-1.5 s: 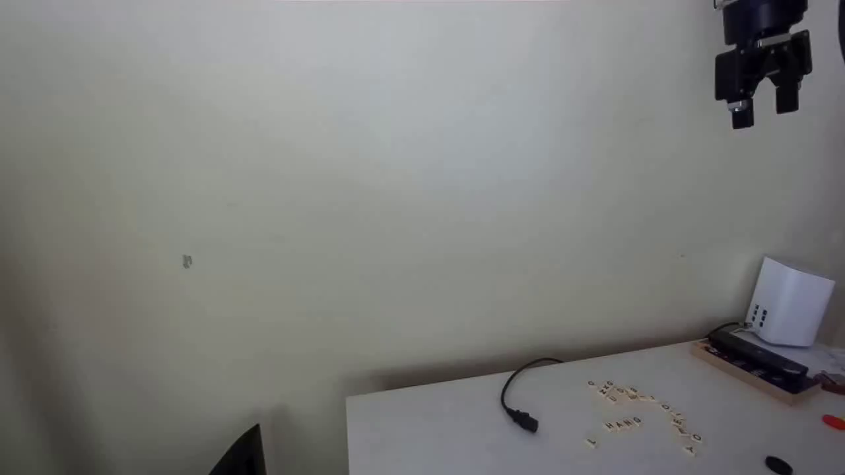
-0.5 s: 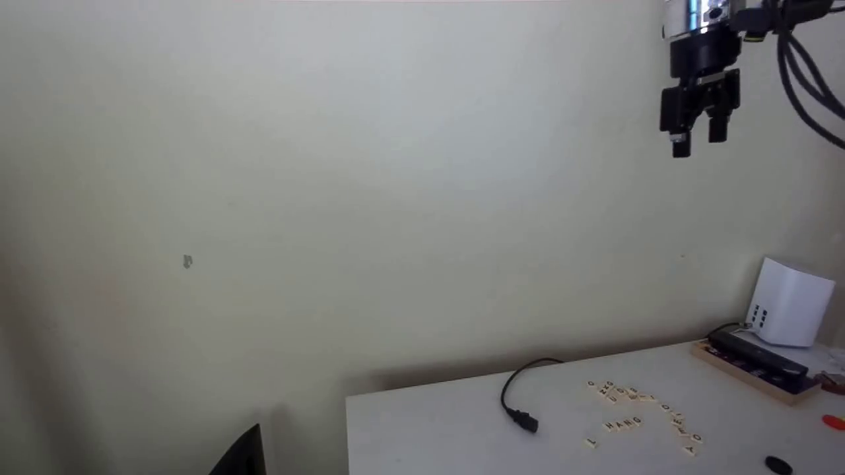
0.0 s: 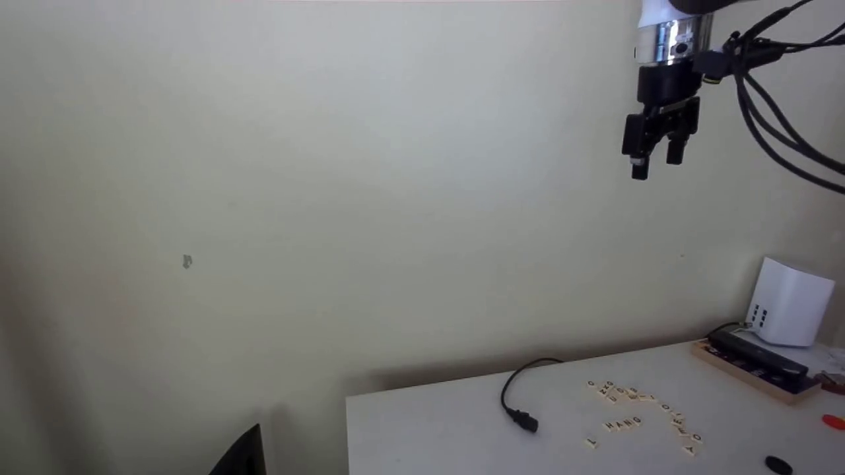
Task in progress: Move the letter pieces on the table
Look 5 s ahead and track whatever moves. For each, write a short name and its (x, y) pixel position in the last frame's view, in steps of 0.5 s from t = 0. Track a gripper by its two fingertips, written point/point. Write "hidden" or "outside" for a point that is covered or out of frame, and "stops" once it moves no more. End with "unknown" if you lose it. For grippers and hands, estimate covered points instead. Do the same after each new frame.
gripper: (673, 162)/(640, 177) (670, 168)/(636, 182) (640, 216)/(601, 223) (630, 270)/(585, 276) (643, 303)/(598, 314) (634, 301)/(593, 312) (632, 333)/(591, 346) (614, 370)/(575, 383) (608, 395)/(570, 409) (610, 421)/(585, 432) (606, 431)/(602, 432)

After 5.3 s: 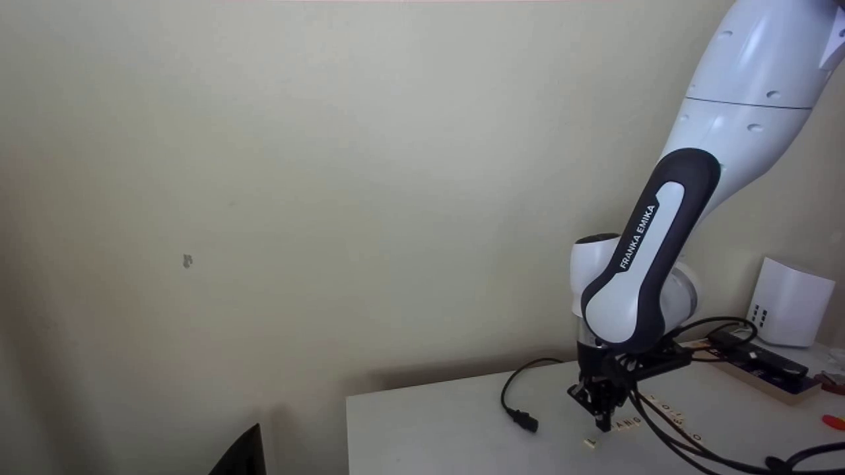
cream letter tile: (610, 426) hidden hidden (609, 426) (605, 426) (599, 423) (585, 416) (578, 410) hidden (577, 409) (577, 409)
gripper: (603, 427)/(602, 427) (605, 426)/(605, 426) (608, 430)/(608, 430) (606, 428)/(606, 428) (603, 424)/(602, 425) (599, 423)/(599, 423) (584, 414)/(584, 414) (566, 406)/(566, 406) (573, 411)/(573, 411) (586, 430)/(586, 430) (596, 438)/(595, 438)

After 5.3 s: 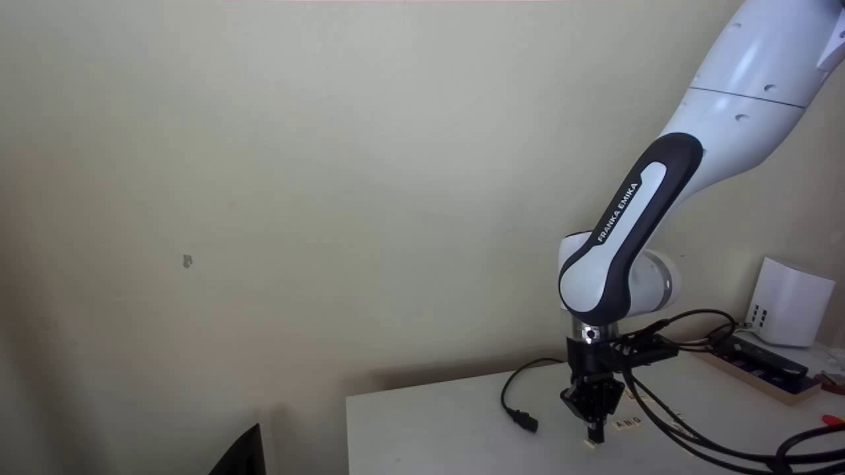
cream letter tile: (590, 442) (590, 442) (593, 441) (599, 437) (603, 435) (607, 434) (609, 433) stops
gripper: (597, 439)/(596, 439) (595, 442)/(595, 442) (598, 440)/(598, 440) (605, 436)/(605, 436) (609, 435)/(609, 435) (613, 434)/(612, 434) (616, 432)/(615, 432) (617, 431)/(616, 432) (616, 431)/(616, 431) stops

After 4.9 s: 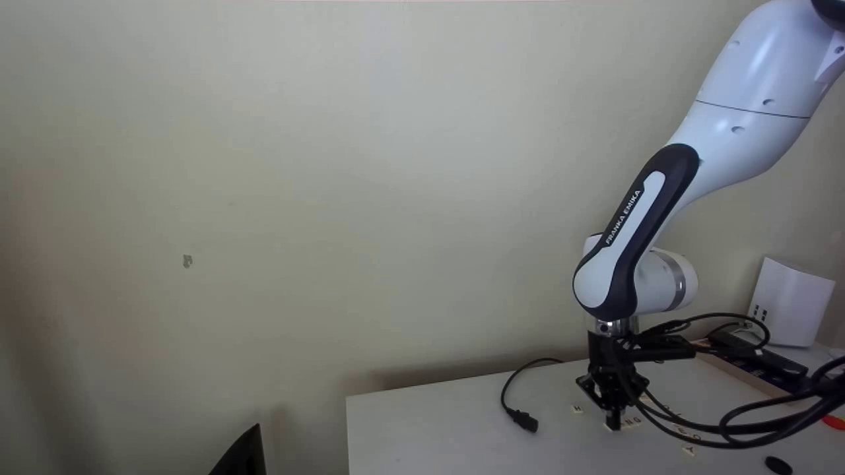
cream letter tile: (636, 421) (636, 421) (636, 421) (636, 421) (636, 421) (636, 421) (637, 421) (634, 417) (619, 409) (600, 402) (599, 401)
gripper: (614, 427)/(614, 427) (608, 414)/(608, 414) (617, 410)/(616, 411) (633, 413)/(633, 413) (638, 415)/(637, 415) (637, 418)/(637, 418) (639, 421)/(638, 421) (640, 417)/(639, 417) (619, 408)/(619, 408) (600, 403)/(599, 403) (603, 399)/(602, 399)

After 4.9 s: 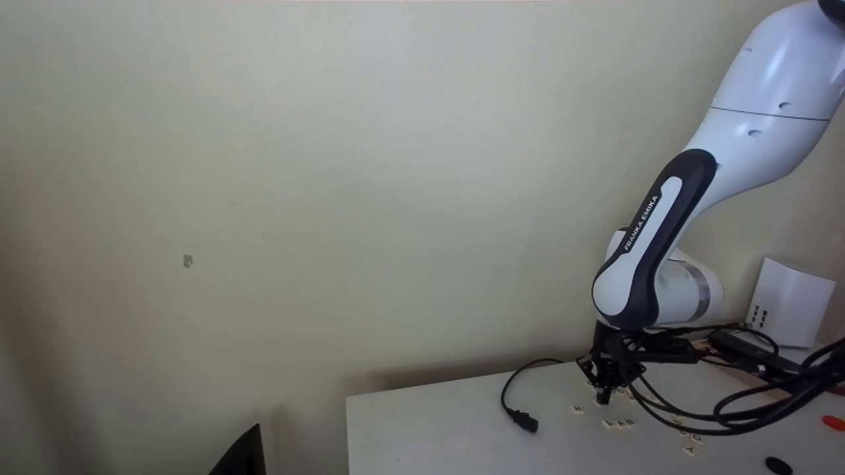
cream letter tile: (677, 424) (677, 424) (677, 424) (677, 424) (677, 424) (677, 423) (675, 423) (673, 423) (667, 422) (655, 423) (646, 424)
gripper: (602, 401)/(602, 401) (612, 392)/(612, 392) (634, 404)/(633, 404) (666, 419)/(666, 419) (676, 419)/(676, 419) (682, 419)/(682, 419) (682, 418)/(681, 418) (676, 422)/(675, 422) (661, 418)/(661, 418) (643, 420)/(643, 420) (645, 421)/(644, 421)

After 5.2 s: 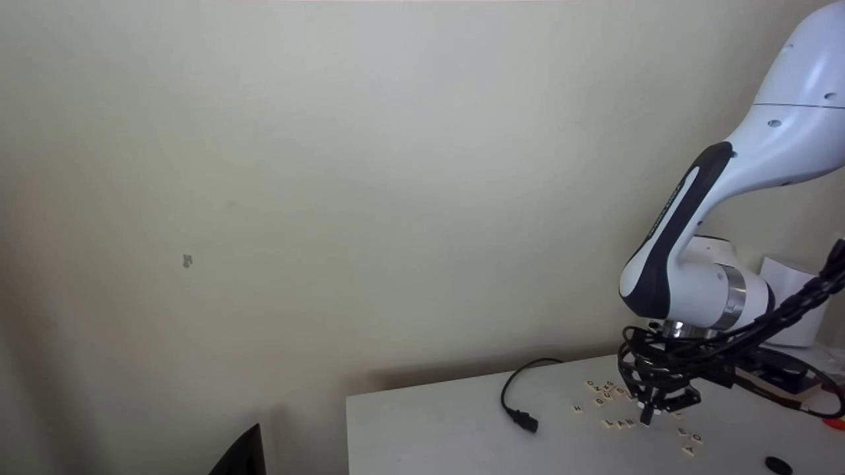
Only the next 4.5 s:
gripper: (645, 421)/(645, 421) (645, 421)/(645, 421) (645, 421)/(644, 421) (639, 418)/(638, 418) (635, 418)/(635, 418) (634, 418)/(634, 418) (638, 413)/(637, 413) (633, 409)/(632, 409) (637, 415)/(637, 414) (641, 417)/(641, 416)

